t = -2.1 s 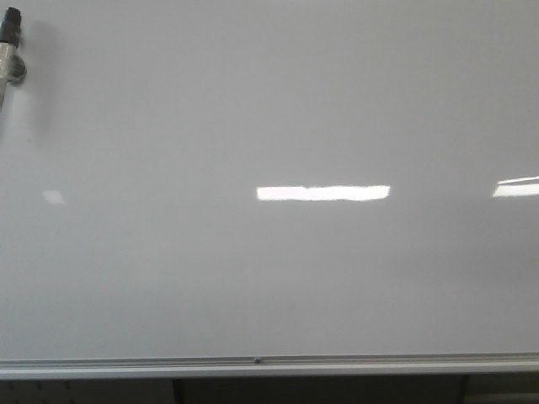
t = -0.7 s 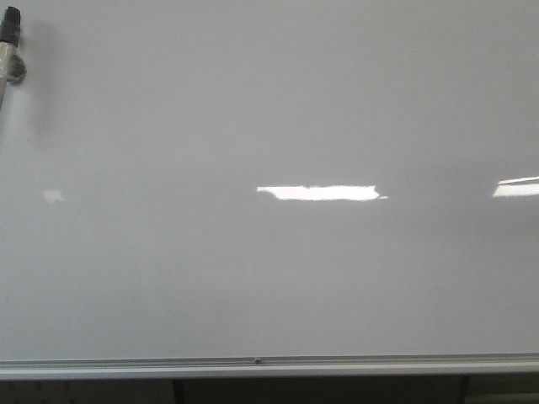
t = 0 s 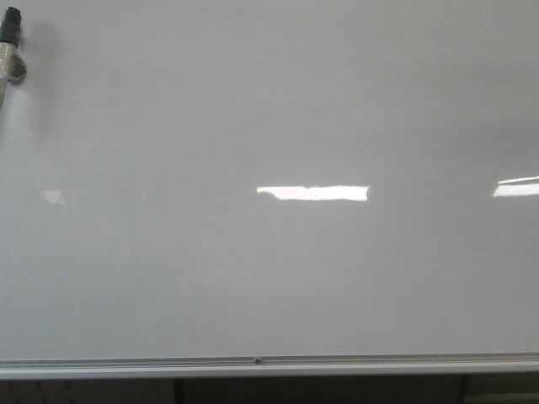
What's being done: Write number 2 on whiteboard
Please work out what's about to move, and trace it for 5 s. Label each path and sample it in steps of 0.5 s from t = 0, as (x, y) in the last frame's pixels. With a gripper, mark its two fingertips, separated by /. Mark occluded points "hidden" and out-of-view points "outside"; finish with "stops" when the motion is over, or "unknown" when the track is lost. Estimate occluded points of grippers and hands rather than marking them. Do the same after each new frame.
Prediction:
black whiteboard marker with taped magnet: (7, 61) (7, 61) (7, 61) (7, 61) (6, 62) (5, 64) (6, 64) (3, 26) (55, 15) (148, 8) (172, 7)
left gripper: outside outside outside outside outside outside (43, 70)/(21, 106) outside (59, 67)/(49, 52) (118, 87)/(106, 64) (131, 97)/(119, 71)
right gripper: outside outside outside outside outside outside outside outside outside (383, 24)/(358, 4) (351, 21)/(327, 3)

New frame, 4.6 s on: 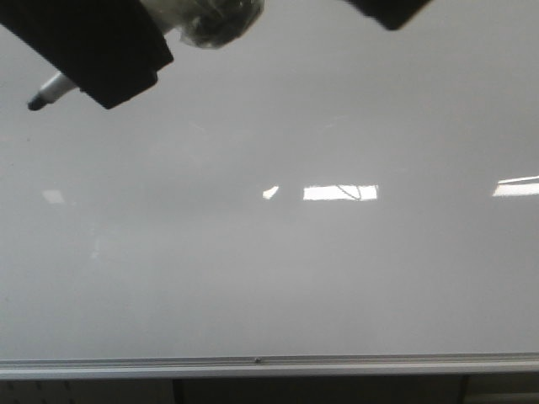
black whiteboard marker with taped magnet: (171, 7) (172, 7) (172, 8) (217, 11) (292, 15) (366, 19) (406, 39) (420, 72) (434, 106) (446, 98) (413, 113)
left gripper: (135, 93)/(122, 67) (130, 99)/(119, 72) (126, 105)/(115, 76) outside outside outside outside outside outside outside (143, 62)/(118, 42)
right gripper: (383, 24)/(358, 4) (341, 20)/(318, 2) (299, 17)/(279, 1) (307, 19)/(289, 8) (350, 25)/(335, 20) (392, 31)/(380, 33) (418, 56)/(407, 56) (431, 95)/(420, 87) (445, 134)/(434, 117) (458, 132)/(448, 110) (470, 161)/(452, 122)

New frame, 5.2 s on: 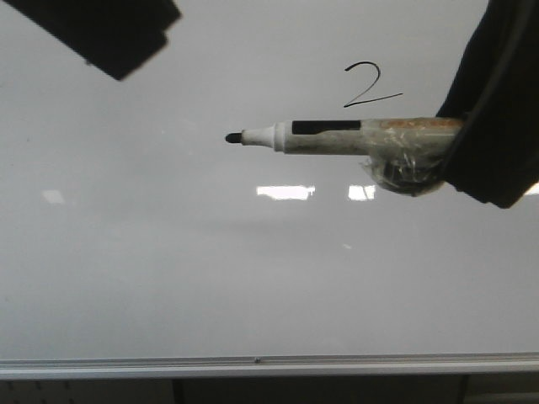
black whiteboard marker with taped magnet: (385, 137) (389, 142) (392, 147) (392, 112) (392, 111) (282, 54) (185, 4) hidden hidden hidden hidden
left gripper: (143, 62)/(118, 42) (230, 127)/(211, 98) (317, 191)/(304, 153) (332, 189)/(316, 127) (340, 173)/(324, 130) (231, 103)/(218, 72) (135, 42)/(125, 21) outside outside outside (13, 91)/(3, 114)
right gripper: (476, 194)/(451, 143) (484, 199)/(457, 147) (492, 204)/(463, 151) (497, 175)/(467, 118) (497, 175)/(467, 118) outside outside outside outside outside outside

